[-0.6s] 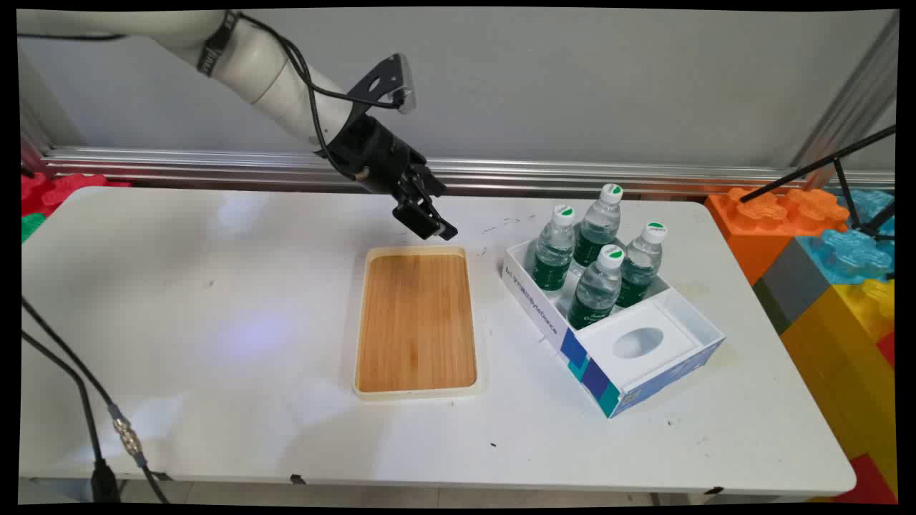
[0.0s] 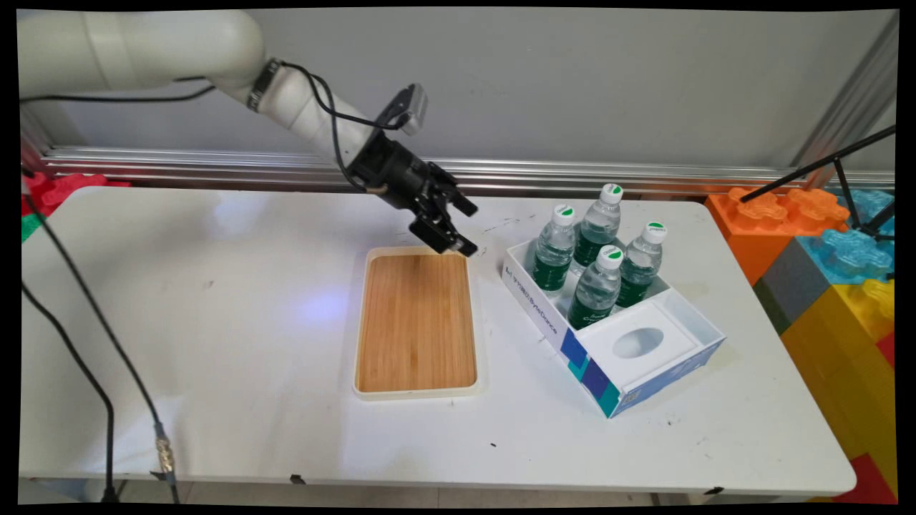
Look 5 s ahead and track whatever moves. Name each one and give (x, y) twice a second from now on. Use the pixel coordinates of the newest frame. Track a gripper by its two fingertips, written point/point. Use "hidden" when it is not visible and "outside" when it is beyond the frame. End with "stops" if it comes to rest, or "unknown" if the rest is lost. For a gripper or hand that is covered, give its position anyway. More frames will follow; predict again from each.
water bottle with green label: (554, 253) (554, 253) (554, 253) (554, 252) (556, 247) (552, 231) (523, 213) (473, 194) (435, 188) (434, 217) (437, 235)
black robot gripper: (472, 250)/(472, 210) (502, 253)/(505, 213) (531, 255)/(535, 216) (554, 256)/(555, 221) (567, 255)/(566, 226) (565, 237)/(563, 205) (537, 218)/(534, 184) (486, 198)/(484, 164) (448, 192)/(446, 157) (446, 221)/(444, 187) (447, 237)/(445, 205)

